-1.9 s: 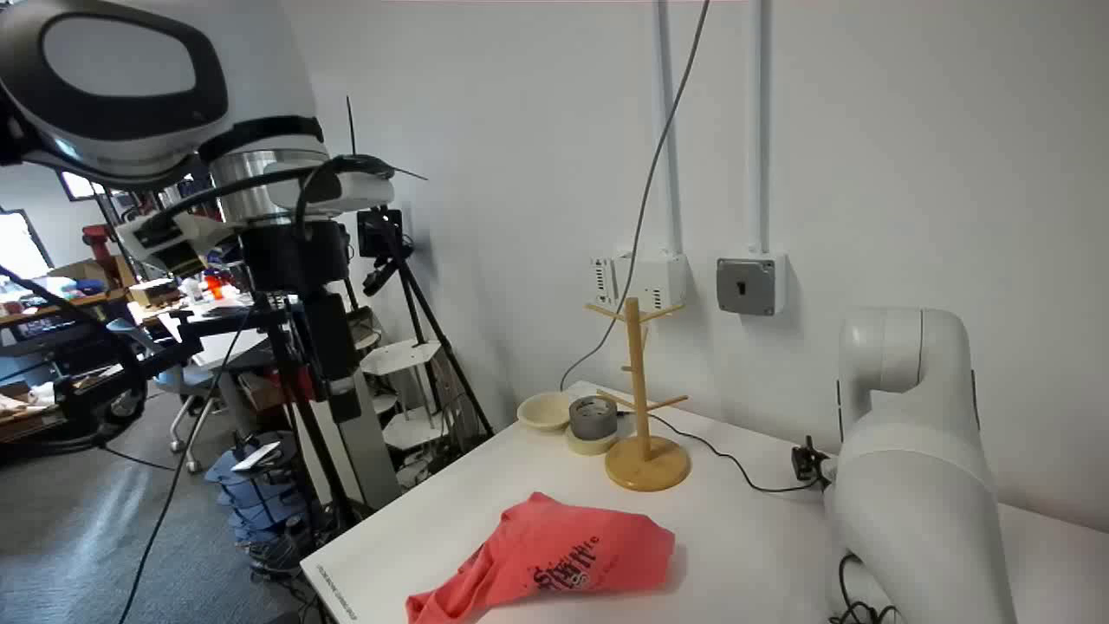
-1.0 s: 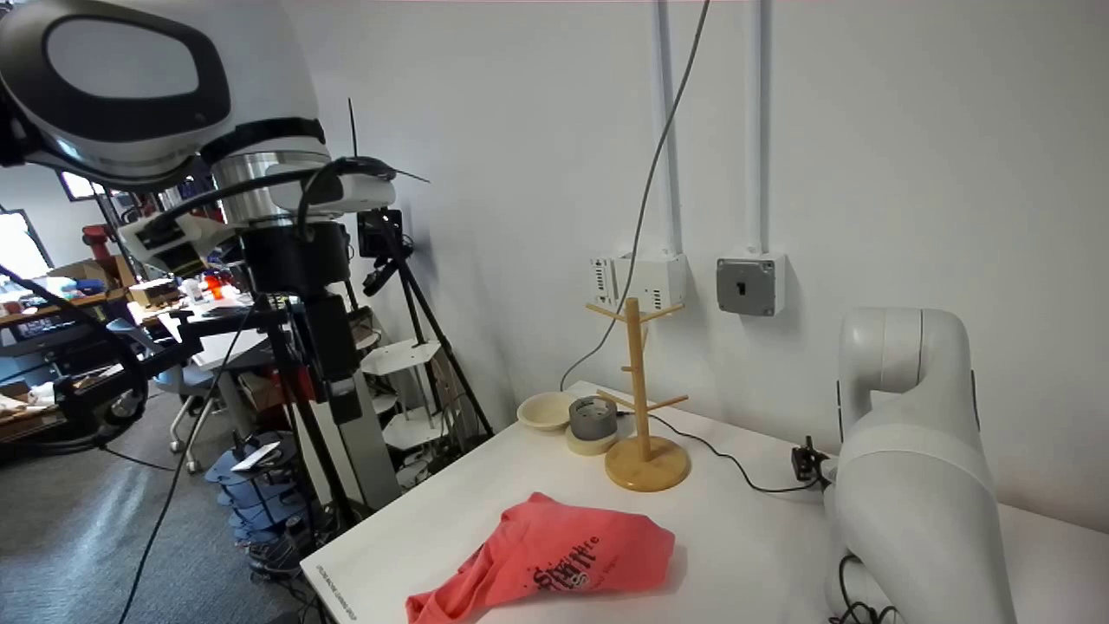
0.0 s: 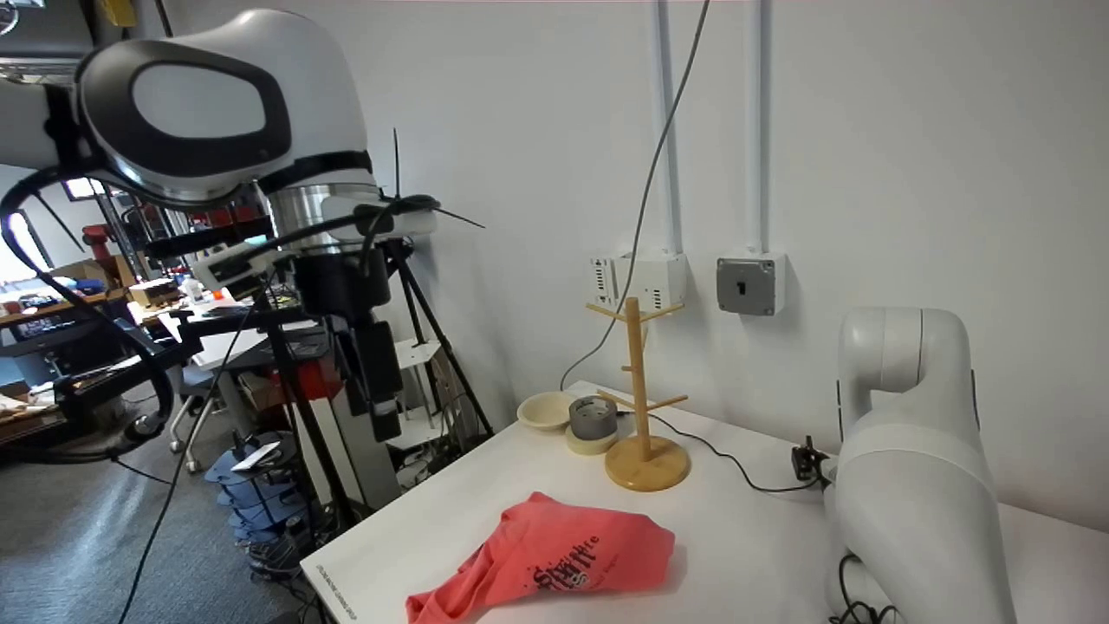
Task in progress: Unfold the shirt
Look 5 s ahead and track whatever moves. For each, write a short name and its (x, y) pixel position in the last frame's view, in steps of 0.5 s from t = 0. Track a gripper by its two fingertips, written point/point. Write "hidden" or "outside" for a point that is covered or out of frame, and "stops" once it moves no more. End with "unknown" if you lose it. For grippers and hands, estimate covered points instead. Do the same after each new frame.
gripper: (390, 436)/(366, 414) (414, 439)/(395, 414) (449, 430)/(436, 406) (488, 438)/(480, 414) (489, 440)/(482, 416) (489, 461)/(483, 436) (516, 473)/(512, 449) (535, 491)/(533, 469) (534, 511)/(533, 488) (536, 516)/(535, 494) (540, 524)/(539, 503)

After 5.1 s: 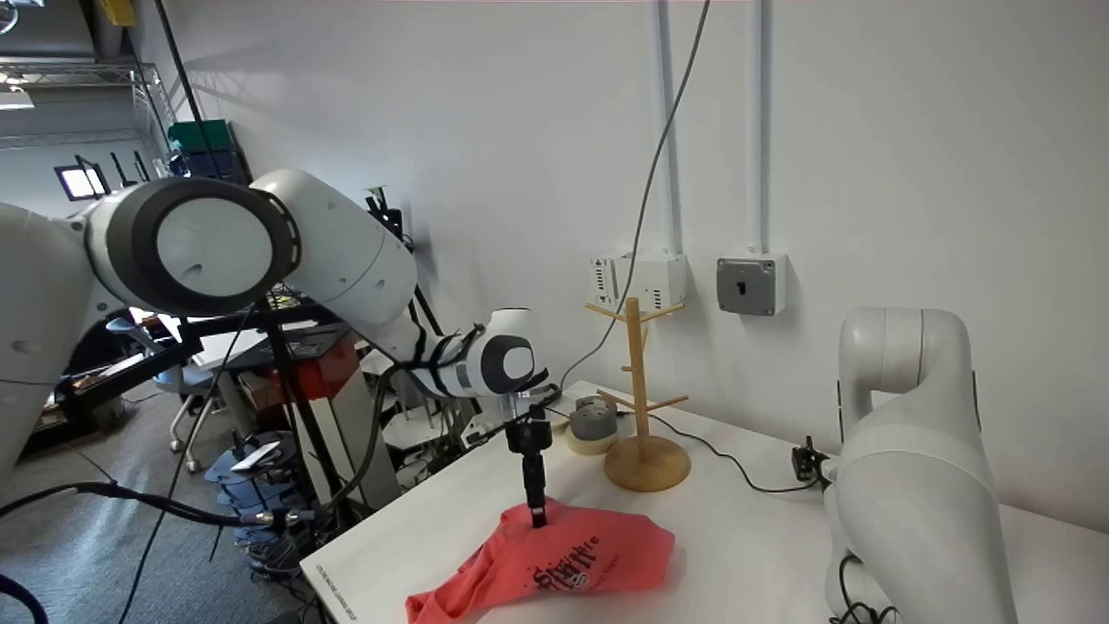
red printed shirt: (548, 556) (548, 556) (542, 556) (538, 566) (534, 579) stops
gripper: (542, 526)/(541, 507) (545, 519)/(544, 514) (530, 506)/(530, 505) (496, 534)/(496, 532) (491, 608)/(492, 606) outside outside/(506, 605) (518, 555)/(542, 522) (538, 547)/(553, 513) (541, 561)/(552, 529) (539, 576)/(547, 549)

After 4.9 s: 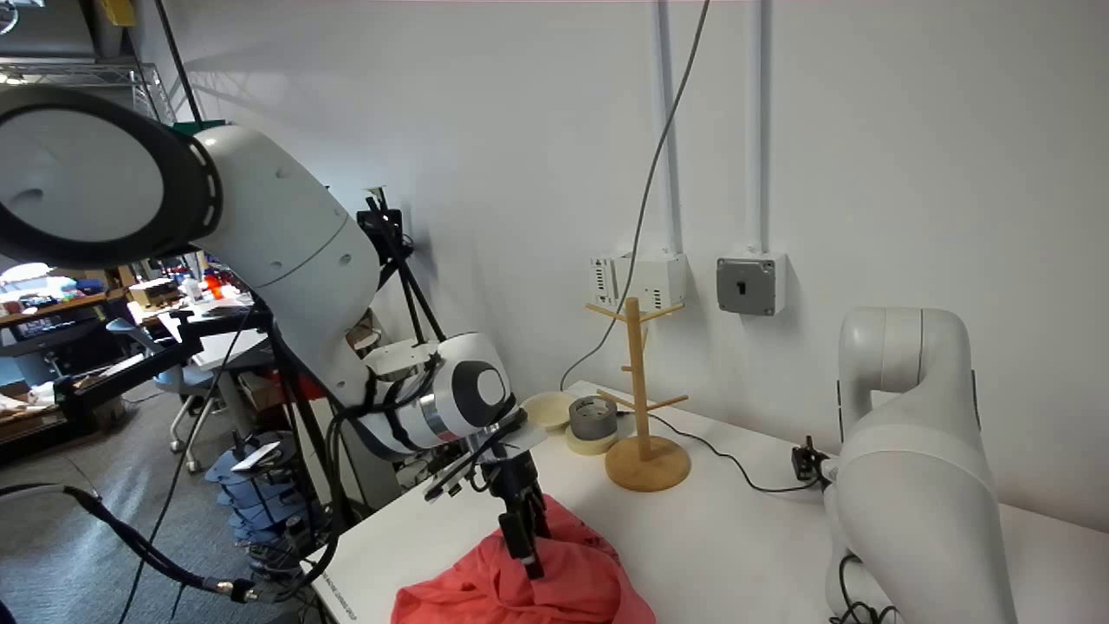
red printed shirt: (530, 586) (528, 589) (521, 598) (516, 606) stops
gripper: (539, 574)/(547, 544) (543, 594)/(547, 582) (536, 618)/(538, 616) outside/(528, 622) outside outside outside outside outside/(511, 593) outside/(507, 601) outside/(506, 607)

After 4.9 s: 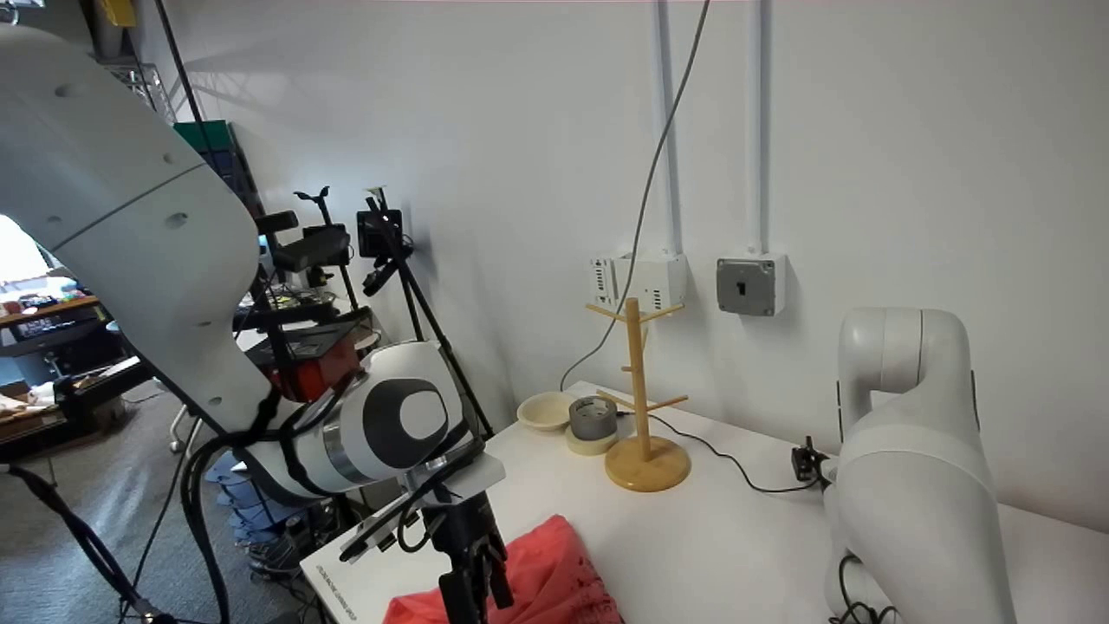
gripper: outside/(507, 604) outside outside outside outside outside outside outside outside outside outside

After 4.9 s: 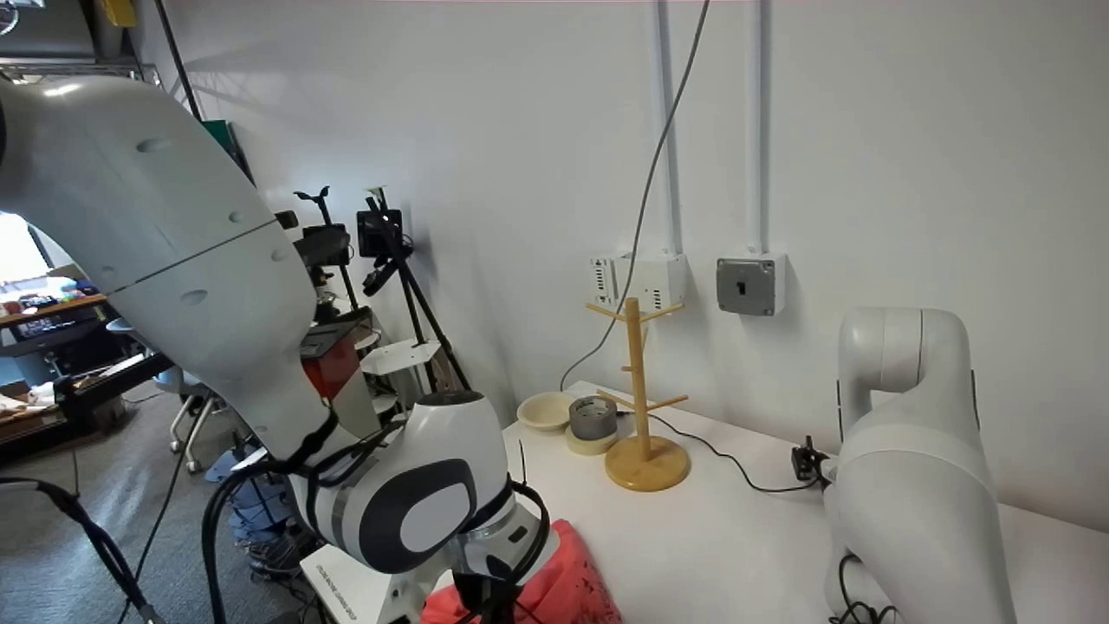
red printed shirt: (515, 617) (515, 616) (515, 610) (516, 598) (516, 589) (524, 581) (550, 577) (566, 575) stops
gripper: outside outside outside outside/(535, 588) (539, 593)/(514, 559) (564, 589)/(528, 564) (619, 588)/(576, 574) (635, 583)/(591, 571) (610, 590)/(571, 567) (546, 592)/(516, 554) (497, 561)/(476, 517)

